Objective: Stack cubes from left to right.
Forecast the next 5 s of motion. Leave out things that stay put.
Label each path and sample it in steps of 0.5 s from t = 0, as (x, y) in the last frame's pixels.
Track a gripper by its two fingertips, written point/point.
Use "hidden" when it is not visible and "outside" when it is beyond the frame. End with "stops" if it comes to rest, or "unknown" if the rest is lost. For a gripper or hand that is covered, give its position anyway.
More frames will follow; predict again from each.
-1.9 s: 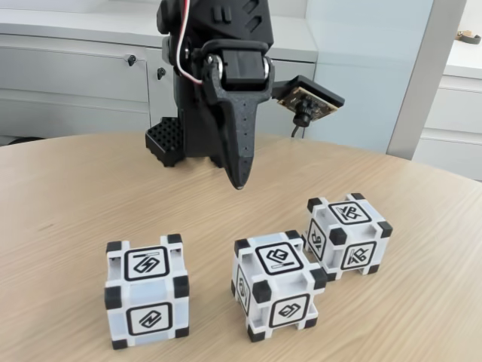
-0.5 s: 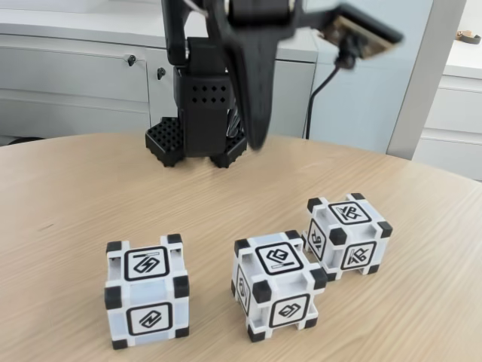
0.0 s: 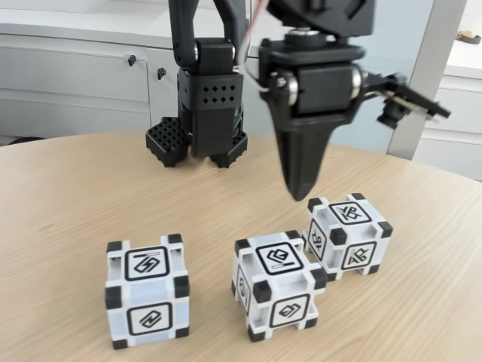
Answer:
white cube with crossed-line symbol: (347, 235) (347, 235) (343, 230) (364, 191) (349, 135) (224, 133) (160, 154) (130, 178) (128, 201) (126, 223) (126, 230)
black robot gripper: (299, 200)/(294, 192) (386, 213)/(337, 179) (360, 240)/(321, 195) (374, 213)/(326, 174) (361, 144)/(302, 127) (207, 145)/(198, 126) (129, 170)/(147, 146) (94, 199)/(122, 167) (91, 228)/(121, 186) (89, 257)/(119, 205) (97, 221)/(116, 173)

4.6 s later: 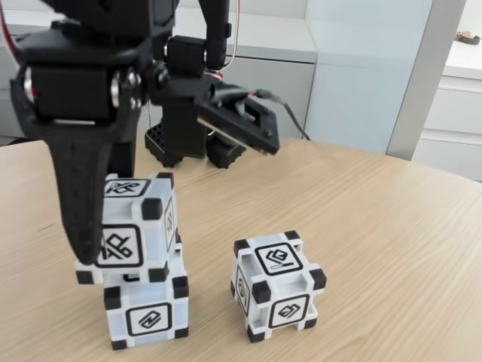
white cube with diamond-loop symbol: (278, 284) (278, 284) (278, 284) (278, 284) (278, 284) (279, 285) (281, 287) (282, 287) (288, 289) (299, 288) (303, 287)
black robot gripper: (88, 263)/(119, 209) (99, 211)/(115, 164) (111, 158)/(111, 120) (145, 135)/(129, 99) (271, 232)/(233, 170) (254, 289)/(230, 199) (259, 300)/(229, 210) (285, 321)/(239, 231) (304, 334)/(248, 243) (330, 332)/(261, 243) (344, 318)/(269, 234)

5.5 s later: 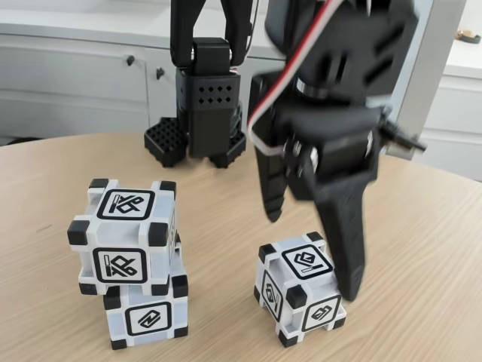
white cube with diamond-loop symbol: (303, 287) (303, 254) (322, 202) (246, 115) (157, 112) (127, 81) (101, 101) (98, 125) (111, 165) (114, 177) (114, 177)
black robot gripper: (350, 300)/(273, 221) (328, 293)/(273, 222) (355, 232)/(292, 185) (266, 140)/(218, 118) (158, 142)/(154, 120) (125, 110)/(130, 93) (96, 134)/(113, 113) (93, 157)/(111, 134) (106, 199)/(120, 167) (115, 210)/(123, 157) (133, 69)/(136, 44)

